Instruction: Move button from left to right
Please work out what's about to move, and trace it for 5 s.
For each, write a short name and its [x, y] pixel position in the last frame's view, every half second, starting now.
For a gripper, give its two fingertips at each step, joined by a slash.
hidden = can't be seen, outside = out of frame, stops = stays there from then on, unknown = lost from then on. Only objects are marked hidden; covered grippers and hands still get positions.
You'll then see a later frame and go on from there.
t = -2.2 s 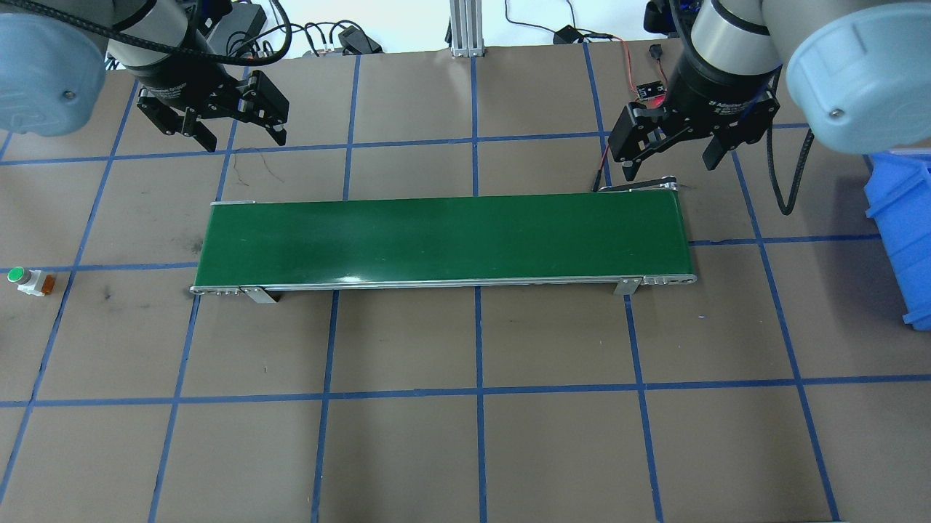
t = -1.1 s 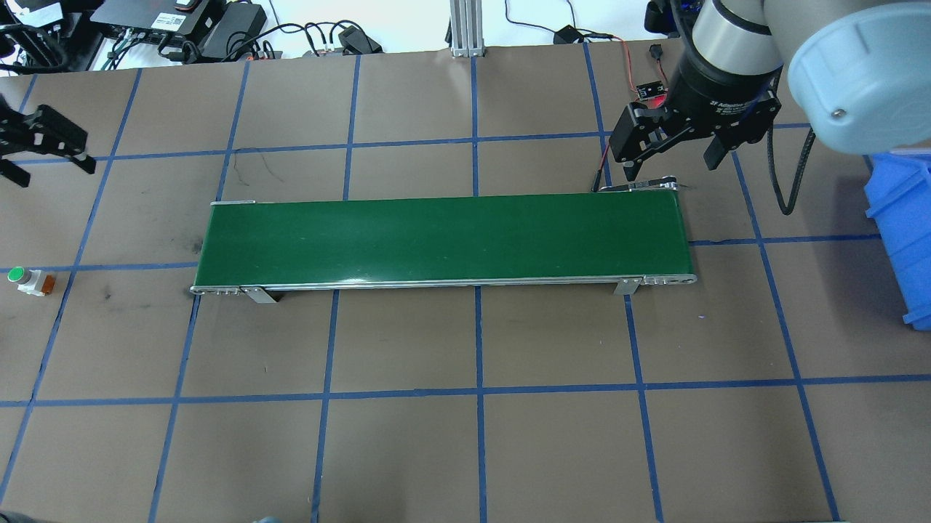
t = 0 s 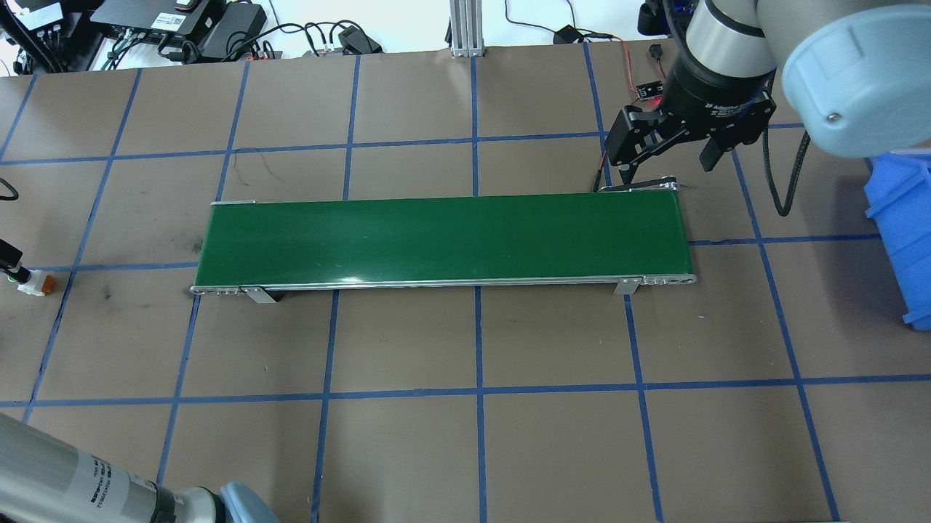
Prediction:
green push button: [32, 280] [32, 280] [32, 280] [35, 282] [36, 283] [12, 268] [36, 226] [110, 193] [170, 187] [192, 206] [208, 231]
left gripper: [0, 293]/[28, 279] [2, 283]/[49, 273] [12, 282]/[64, 275] [20, 284]/[61, 278] [26, 284]/[53, 280] [3, 268]/[31, 262] [28, 225]/[56, 221] [102, 191]/[130, 190] [161, 184]/[189, 184] [182, 202]/[210, 204] [191, 226]/[222, 226]
right gripper: [626, 182]/[707, 170] [626, 183]/[706, 170] [626, 183]/[706, 170] [625, 183]/[705, 170] [624, 183]/[704, 170] [624, 183]/[704, 170] [625, 187]/[705, 175] [626, 189]/[706, 177] [623, 176]/[702, 164] [618, 158]/[695, 146] [617, 161]/[694, 149]

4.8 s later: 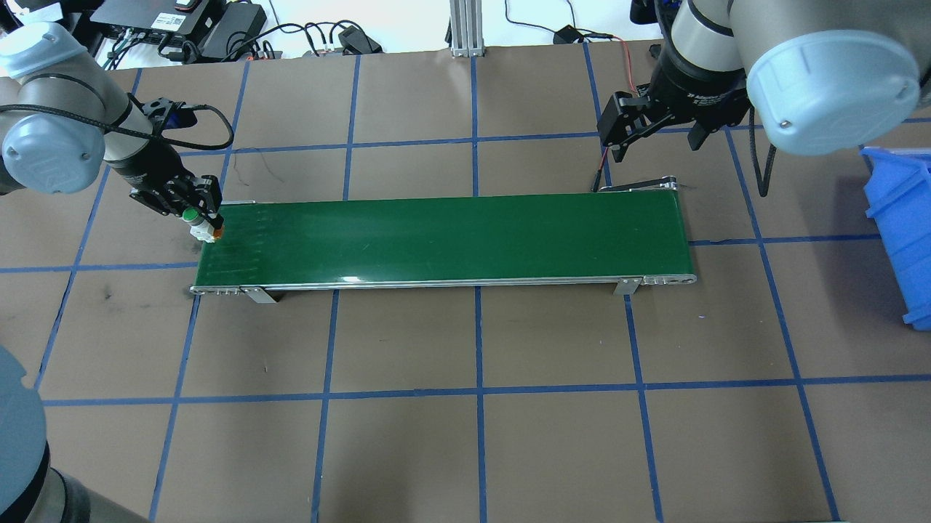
green push button: [202, 227] [219, 238] [248, 237] [273, 237] [302, 235] [325, 235] [351, 234] [378, 234] [406, 232] [431, 232] [458, 231]
left gripper: [192, 222]/[220, 224] [189, 232]/[227, 229] [187, 225]/[246, 220] [168, 213]/[235, 207] [162, 203]/[230, 197] [171, 202]/[238, 195] [169, 205]/[236, 198] [176, 203]/[243, 199] [196, 196]/[264, 200] stops
right gripper: [617, 160]/[694, 148] [617, 163]/[694, 150] [617, 163]/[694, 150] [612, 160]/[689, 148] [605, 172]/[677, 163] [592, 188]/[658, 186] [585, 202]/[650, 202] stops

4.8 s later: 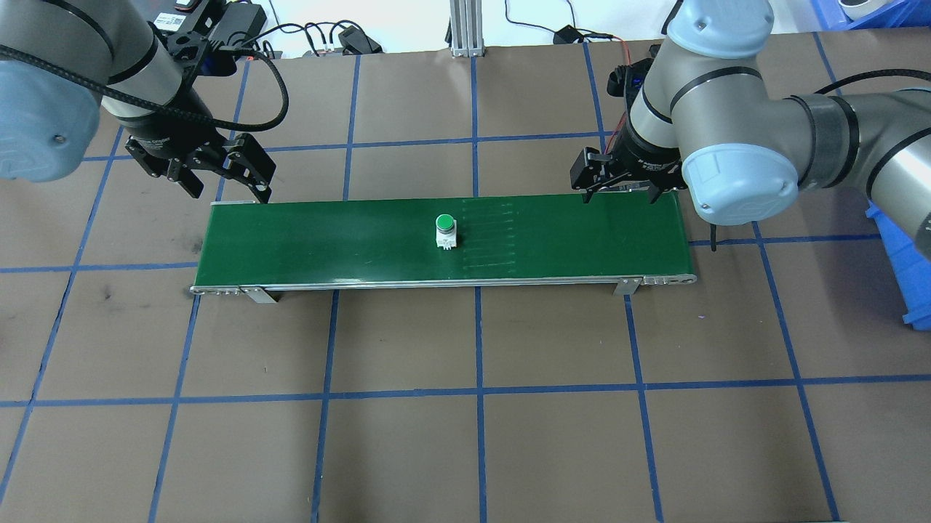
green push button: [447, 231] [477, 231] [506, 230] [534, 228] [562, 228] [593, 227] [625, 223] [700, 181] [797, 142] hidden hidden
right gripper: [586, 200]/[652, 200] [582, 199]/[647, 202] [564, 200]/[629, 208] [533, 212]/[596, 222] [532, 222]/[594, 228] [573, 225]/[613, 227] [608, 219]/[641, 219] [683, 180]/[717, 175] [794, 147]/[827, 138] [927, 158]/[930, 151] outside

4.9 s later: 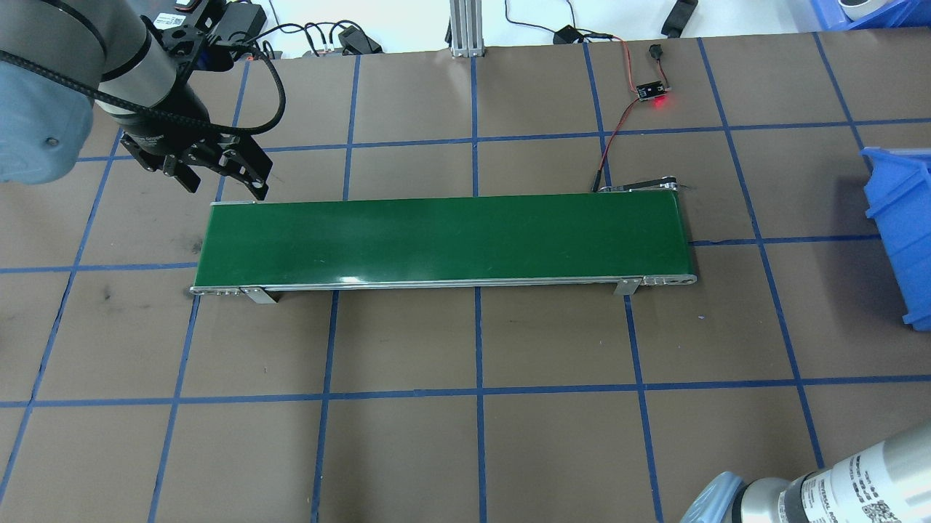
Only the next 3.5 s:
right gripper: outside outside outside outside outside [823, 102]/[918, 94] [732, 124]/[824, 116] [586, 158]/[673, 150]

